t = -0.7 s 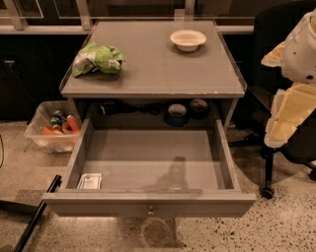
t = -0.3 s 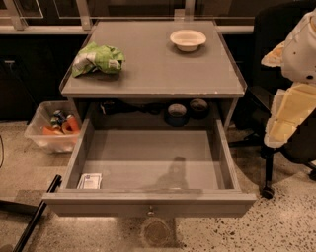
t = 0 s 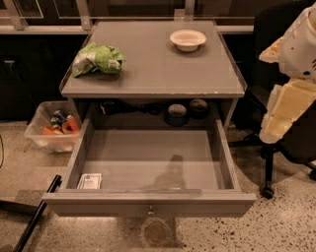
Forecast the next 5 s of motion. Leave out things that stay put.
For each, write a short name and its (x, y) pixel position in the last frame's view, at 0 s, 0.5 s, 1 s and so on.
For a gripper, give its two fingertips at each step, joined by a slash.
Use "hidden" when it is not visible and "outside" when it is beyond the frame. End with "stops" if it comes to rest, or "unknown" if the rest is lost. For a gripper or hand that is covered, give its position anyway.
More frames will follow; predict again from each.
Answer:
robot gripper: (267, 140)/(260, 58) (213, 118)/(218, 39) (169, 105)/(185, 30) (141, 98)/(165, 27) (135, 96)/(159, 27) (120, 85)/(143, 28) (106, 79)/(129, 30) (96, 74)/(118, 32) (89, 73)/(110, 34) (86, 74)/(104, 41) (91, 75)/(104, 52)

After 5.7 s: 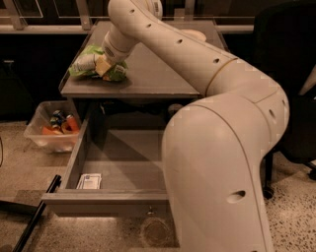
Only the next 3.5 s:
green chip bag: (97, 64) (108, 62) (121, 62) (134, 97) (143, 127) (150, 155) (153, 163) (158, 166)
robot gripper: (99, 74)/(105, 64) (111, 74)/(116, 65) (126, 77)/(131, 68) (139, 110)/(144, 100) (147, 139)/(152, 129) (153, 165)/(158, 155) (156, 173)/(160, 163) (152, 174)/(165, 155)

